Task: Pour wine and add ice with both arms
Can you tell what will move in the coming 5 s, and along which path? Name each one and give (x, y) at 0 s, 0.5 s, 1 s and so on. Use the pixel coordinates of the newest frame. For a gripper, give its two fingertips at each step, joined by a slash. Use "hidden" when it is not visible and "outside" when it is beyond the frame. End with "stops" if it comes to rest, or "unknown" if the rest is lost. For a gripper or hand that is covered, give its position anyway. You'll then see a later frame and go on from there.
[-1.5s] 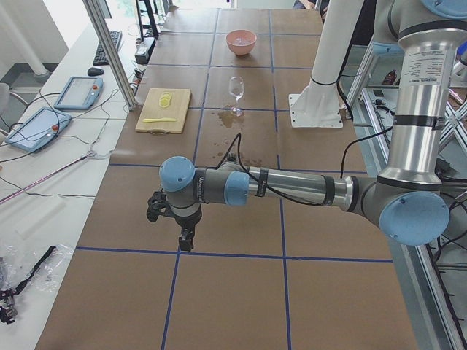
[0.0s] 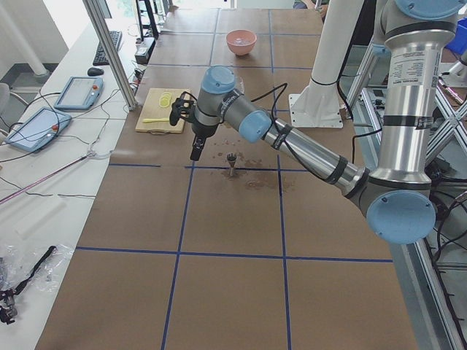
robot's left gripper: (197, 157)/(203, 137) (221, 152)/(223, 132) (238, 152)/(237, 133) (251, 157)/(248, 140) (247, 167)/(245, 151) (240, 170)/(239, 155) (236, 169)/(235, 155) (233, 171)/(232, 156) (229, 171)/(228, 157) (228, 172)/(227, 159) (227, 172)/(226, 161)

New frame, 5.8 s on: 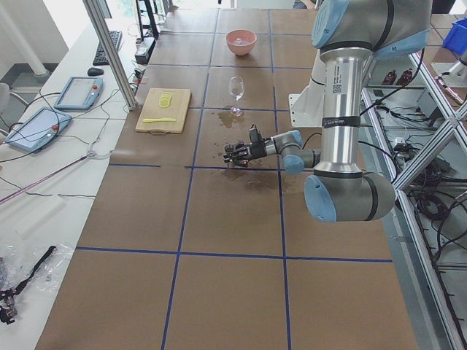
steel jigger: (229, 156) (224, 142) (223, 124) (222, 106) (221, 88) (225, 84) (231, 81) (236, 78) stops
robot's left gripper: (224, 162)/(224, 158) (218, 147)/(218, 143) (212, 120)/(212, 117) (212, 98)/(213, 96) (215, 91)/(216, 89) (219, 88)/(221, 86) (227, 83)/(228, 81) (230, 82)/(232, 81) (227, 83)/(229, 83) stops
robot's right gripper: (221, 8)/(223, 4) (221, 9)/(223, 5) (221, 10)/(223, 6) (220, 11)/(222, 7) (226, 17)/(229, 12) (236, 27)/(238, 21) (240, 31)/(242, 25) stops

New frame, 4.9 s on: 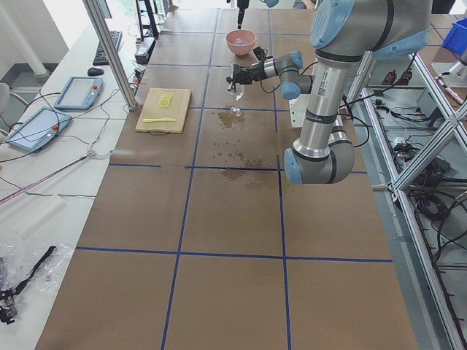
robot's right gripper: (241, 33)/(242, 27) (241, 33)/(242, 27) (241, 34)/(242, 27) (241, 33)/(242, 27) (240, 33)/(242, 28) (240, 35)/(242, 29) (240, 40)/(241, 34) (241, 45)/(242, 38) stops

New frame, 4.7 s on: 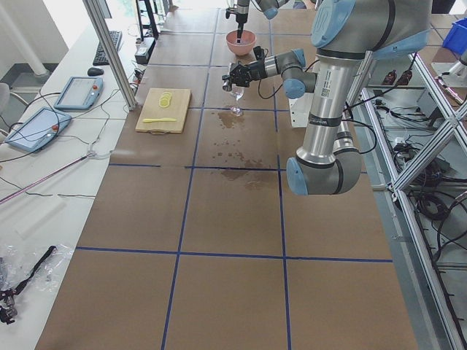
steel jigger: (228, 78) (229, 81) (228, 83) (228, 84) (227, 88) (227, 104) (227, 120) (227, 133) (226, 145) (226, 156) (226, 159)
robot's left gripper: (223, 80)/(224, 83) (223, 84)/(224, 86) (222, 85)/(224, 88) (221, 86)/(223, 89) (220, 87)/(222, 90) (220, 93)/(222, 95) (220, 123)/(222, 123) (220, 143)/(221, 142) (220, 154)/(221, 152) (221, 162)/(221, 159) (221, 164)/(221, 160)
robot's right gripper: (240, 46)/(241, 41) (242, 45)/(242, 41) (241, 46)/(242, 42) (241, 47)/(241, 43) (240, 45)/(241, 43) (239, 41)/(239, 39) (238, 34)/(238, 32) (237, 31)/(237, 29) (235, 29)/(235, 28) (232, 28)/(232, 27) (231, 27)/(231, 27)

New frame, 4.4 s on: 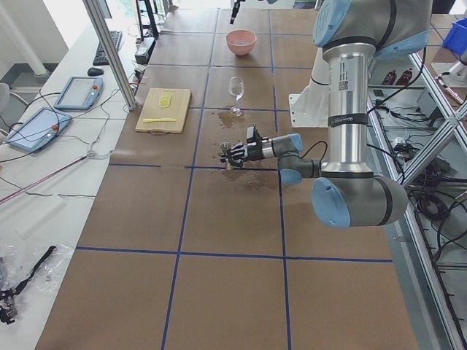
steel jigger: (226, 155) (226, 159) (226, 162) (225, 165) stops
robot's left gripper: (221, 160)/(221, 157) (221, 163)/(221, 160) (220, 168)/(221, 165) (220, 169)/(221, 166) (220, 170)/(221, 164) (221, 171)/(221, 162) (225, 171)/(227, 156) (234, 174)/(237, 159) (247, 174)/(251, 159) (253, 173)/(257, 158) (249, 168)/(255, 152)
robot's right gripper: (233, 28)/(233, 27) (231, 27)/(231, 27) (231, 27)/(231, 26) (231, 27)/(231, 26) (230, 27)/(230, 26) (229, 28)/(229, 27) (229, 37)/(229, 37) (226, 43)/(226, 43) (227, 54)/(227, 54) (234, 68)/(234, 68) (240, 77)/(239, 76)

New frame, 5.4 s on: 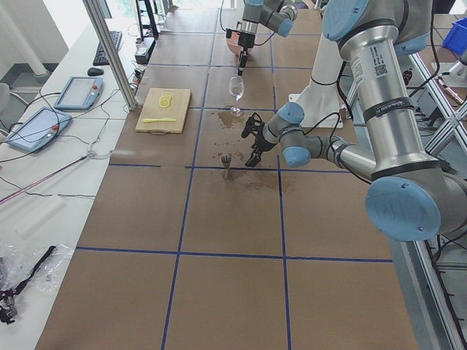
robot's left gripper: (246, 165)/(252, 149) (244, 163)/(251, 147) (244, 159)/(251, 142) (236, 159)/(245, 143) (223, 163)/(233, 147) (193, 167)/(205, 152) (179, 191)/(191, 172) (179, 219)/(191, 197) (191, 233)/(202, 210) (201, 247)/(210, 222) (201, 249)/(209, 224)
robot's right gripper: (240, 78)/(240, 78) (240, 79)/(239, 77) (239, 76)/(239, 73) (233, 65)/(234, 61) (224, 54)/(225, 48) (219, 38)/(217, 29) (221, 23)/(219, 15) (222, 10)/(220, 4) (225, 7)/(223, 2) (226, 7)/(225, 2) (227, 7)/(227, 2)

